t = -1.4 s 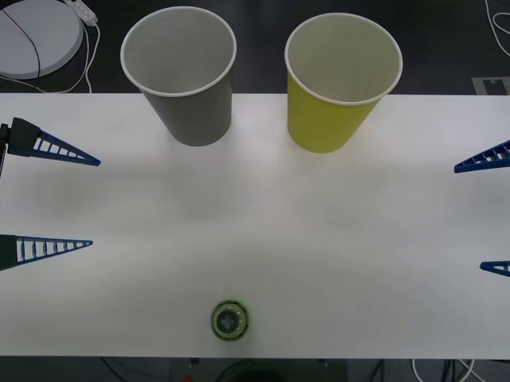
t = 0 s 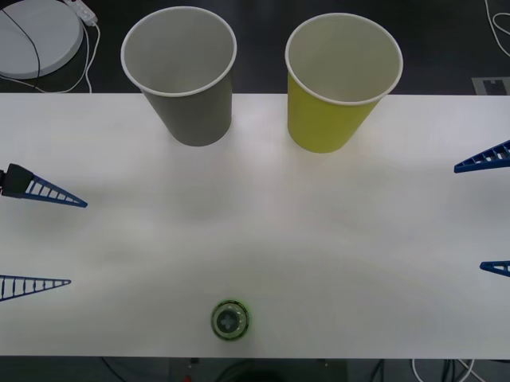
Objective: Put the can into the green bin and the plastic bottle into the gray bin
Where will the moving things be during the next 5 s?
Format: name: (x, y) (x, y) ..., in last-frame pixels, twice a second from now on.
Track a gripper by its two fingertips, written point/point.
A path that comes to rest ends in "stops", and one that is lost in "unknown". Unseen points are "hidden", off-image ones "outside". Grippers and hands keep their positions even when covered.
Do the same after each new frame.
robot's left gripper: (68, 280)/(85, 209) (63, 305)/(84, 234) (89, 320)/(108, 249) (110, 330)/(128, 261) (145, 343)/(161, 276) (172, 343)/(186, 277) (195, 348)/(208, 282) (217, 357)/(229, 289) (234, 355)/(243, 288) (244, 358)/(252, 291) (248, 339)/(252, 314)

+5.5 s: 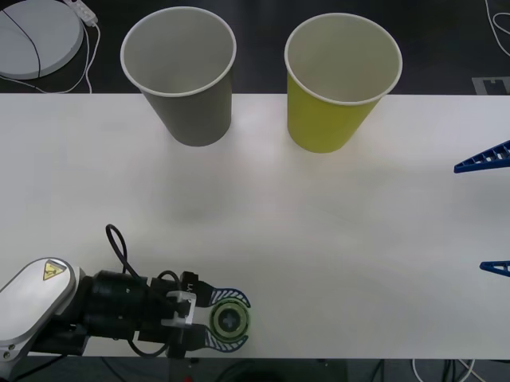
green plastic bottle with black cap: (230, 320) (214, 299) (195, 281) (182, 262) (162, 246) (139, 231) (116, 216) (86, 202) (56, 188) (39, 174) (30, 154)
robot's left gripper: (250, 331)/(251, 314) (237, 308)/(237, 293) (215, 288)/(214, 273) (210, 267)/(206, 252) (186, 247)/(180, 233) (166, 221)/(157, 209) (142, 204)/(131, 193) (113, 188)/(102, 178) (82, 172)/(70, 163) (69, 159)/(58, 150) (62, 144)/(51, 134)

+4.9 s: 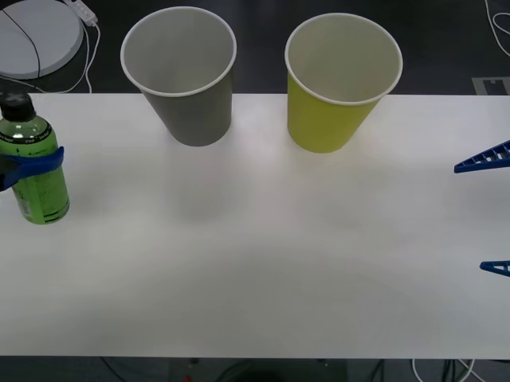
green plastic bottle with black cap: (33, 162) (23, 134) (37, 111) (50, 90) (60, 70) (63, 49) (80, 32) (106, 21) (134, 13) (162, 7) (164, 10)
robot's left gripper: (63, 149)/(52, 139) (51, 123)/(40, 113) (69, 102)/(59, 93) (83, 83)/(74, 73) (93, 67)/(84, 56) (98, 45)/(90, 35) (113, 25)/(105, 15) (137, 9)/outside outside outside outside

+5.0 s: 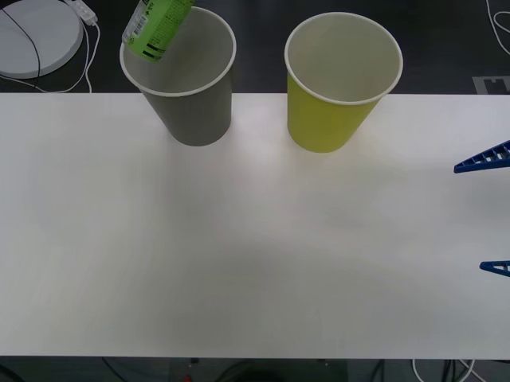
green plastic bottle with black cap: (164, 10) (163, 10) (205, 59) (201, 69) stops
robot's left gripper: outside outside (213, 9)/outside (211, 8)/outside (197, 19)/outside (176, 36)/outside (168, 60)/(135, 18) (176, 82)/(144, 44) (179, 101)/(148, 65) (167, 135)/(145, 92) (150, 174)/(137, 120)

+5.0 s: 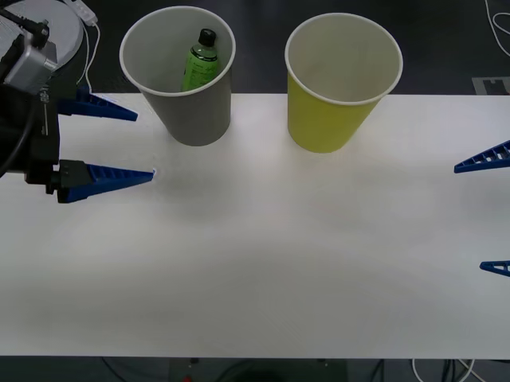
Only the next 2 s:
robot's left gripper: (150, 174)/(137, 120) (139, 209)/(132, 146) (114, 245)/(116, 174) (106, 263)/(111, 188) (102, 271)/(107, 192)

